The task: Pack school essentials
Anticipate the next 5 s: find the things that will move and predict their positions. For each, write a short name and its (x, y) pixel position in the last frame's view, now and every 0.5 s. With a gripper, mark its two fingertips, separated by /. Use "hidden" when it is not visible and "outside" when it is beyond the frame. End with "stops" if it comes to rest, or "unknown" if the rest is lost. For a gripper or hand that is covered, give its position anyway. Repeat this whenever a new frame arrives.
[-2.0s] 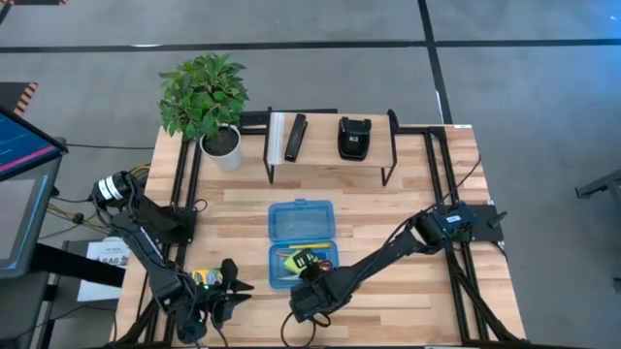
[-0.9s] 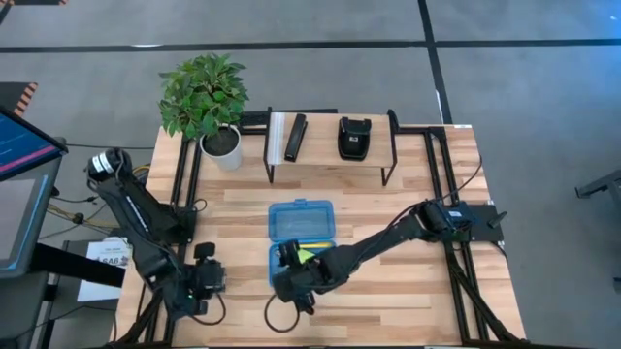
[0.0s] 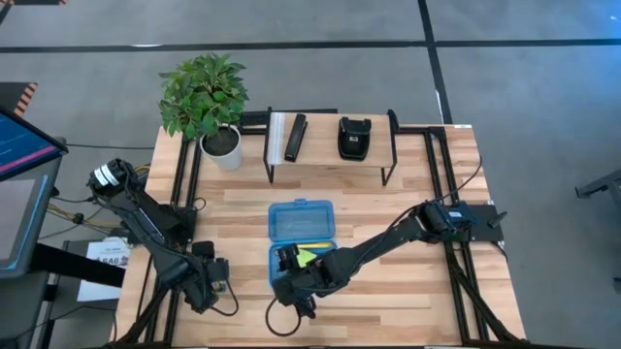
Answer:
yellow crayon box: (208, 282) (206, 283) (201, 285) (208, 282) (247, 267) (282, 265) (293, 267) stops
robot's left gripper: (213, 264)/(212, 290) (214, 265)/(213, 290) (214, 270)/(213, 294) (213, 289)/(212, 292) (253, 273)/(252, 275) (292, 270)/(290, 273) (306, 262)/(300, 272) (302, 237)/(296, 251) (273, 220)/(273, 226) (259, 222)/(259, 222) (266, 221)/(266, 221)
robot's right gripper: (283, 289)/(278, 271) (282, 290)/(277, 272) (281, 290)/(276, 272) (282, 289)/(276, 271) (305, 266)/(303, 248) (333, 254)/(334, 239) (335, 255)/(336, 239) (334, 247)/(335, 232) (342, 225)/(344, 218) (347, 212)/(347, 211) (338, 214)/(338, 213)

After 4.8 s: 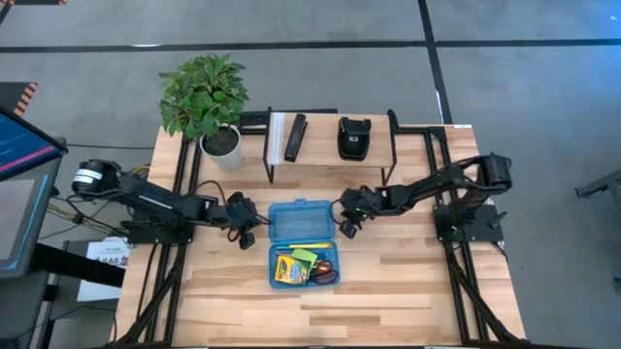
yellow crayon box: (292, 269) (293, 269) (294, 269) (294, 269) (294, 269) (294, 269) (290, 273) (298, 278) (306, 283) (311, 289) (313, 291)
blue plastic pencil case: (303, 244) (305, 244) (308, 243) (308, 244) (308, 244) (307, 244) (305, 247) (310, 250) (315, 253) (311, 258) (308, 262)
green sticky note pad: (302, 262) (304, 262) (306, 262) (306, 262) (306, 262) (306, 263) (303, 266) (309, 269) (316, 273) stops
robot's left gripper: (260, 223)/(260, 223) (271, 216)/(271, 216) (274, 215)/(274, 215) (270, 217)/(270, 217) (272, 213)/(272, 213) (276, 213)/(276, 213) (277, 213)/(277, 213) (278, 212)/(278, 212) (278, 217)/(278, 217) (278, 226)/(278, 226) (278, 227)/(278, 227)
robot's right gripper: (340, 215)/(340, 215) (336, 211)/(336, 210) (332, 208)/(332, 208) (345, 208)/(345, 208) (343, 214)/(343, 214) (338, 212)/(338, 212) (338, 214)/(338, 214) (340, 214)/(340, 214) (342, 215)/(342, 215) (339, 214)/(339, 213) (332, 228)/(332, 228)

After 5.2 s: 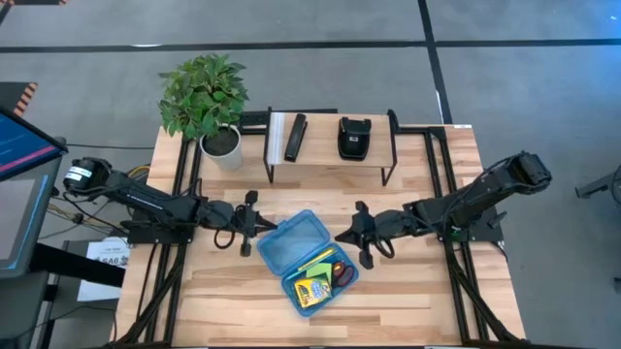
blue plastic pencil case: (308, 263) (308, 263) (308, 263) (310, 260) (315, 254) (318, 252) (319, 256) (319, 260) (320, 266) (321, 272) (322, 277)
robot's left gripper: (277, 228)/(277, 228) (261, 269)/(261, 269) (266, 279)/(266, 279) (274, 259)/(274, 259) (277, 238)/(277, 238) (282, 228)/(282, 228) (289, 226)/(289, 226) (294, 229)/(294, 229) (292, 245)/(292, 245) (286, 275)/(286, 275) (286, 281)/(286, 281)
robot's right gripper: (334, 240)/(334, 239) (337, 270)/(337, 269) (327, 282)/(327, 282) (332, 266)/(332, 265) (339, 223)/(339, 223) (359, 220)/(359, 219) (347, 222)/(347, 222) (337, 228)/(337, 228) (338, 246)/(338, 246) (336, 274)/(336, 274) (331, 289)/(331, 288)

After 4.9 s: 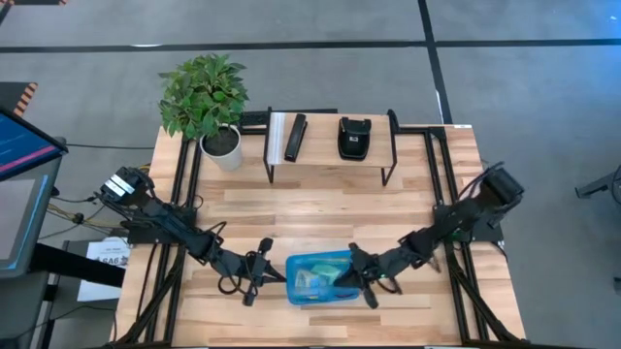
yellow crayon box: (310, 283) (310, 283) (310, 283) (311, 283) (310, 274) (304, 259) stops
blue plastic pencil case: (322, 277) (322, 278) (322, 278) (323, 278) (321, 270) (315, 257) stops
green sticky note pad: (324, 275) (324, 276) (324, 276) (324, 276) (323, 269) (318, 255) stops
robot's left gripper: (286, 281)/(286, 281) (284, 284)/(284, 284) (283, 286)/(283, 286) (283, 287)/(283, 287) (283, 286)/(283, 286) (276, 270)/(276, 270) (283, 240)/(283, 240) (251, 194)/(251, 194) (242, 195)/(242, 195) (238, 199)/(238, 199) (243, 206)/(243, 206)
robot's right gripper: (335, 285)/(335, 285) (318, 304)/(318, 304) (318, 298)/(318, 298) (323, 294)/(323, 294) (320, 284)/(320, 284) (306, 268)/(306, 266) (324, 237)/(324, 236) (361, 207)/(361, 206) (388, 185)/(388, 184) (404, 186)/(404, 186) (402, 188)/(402, 187)

